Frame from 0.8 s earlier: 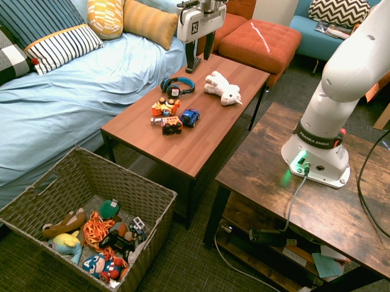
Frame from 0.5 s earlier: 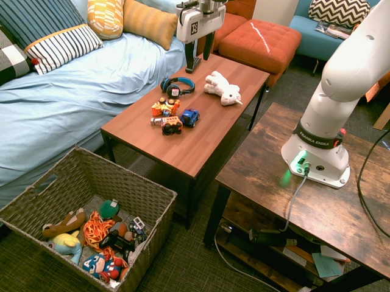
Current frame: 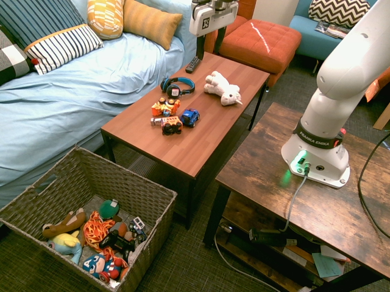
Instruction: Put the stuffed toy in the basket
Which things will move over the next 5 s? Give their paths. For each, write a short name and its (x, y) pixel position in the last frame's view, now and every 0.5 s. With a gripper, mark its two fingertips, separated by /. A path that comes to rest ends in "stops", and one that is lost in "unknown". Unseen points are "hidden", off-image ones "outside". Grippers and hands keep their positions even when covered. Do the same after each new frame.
white stuffed unicorn: (222, 88) (222, 88) (222, 88) (222, 88) (222, 88) (222, 88) (221, 88) (217, 77) (196, 70) (162, 71) (128, 73)
gripper: (214, 52)/(201, 59) (229, 59)/(216, 65) (235, 74)/(221, 79) (235, 86)/(222, 91) (233, 91)/(220, 95) (233, 94)/(219, 98) (229, 96)/(221, 99) (223, 88)/(220, 89) (203, 65)/(201, 66) (171, 62)/(168, 63) (140, 73)/(137, 75)

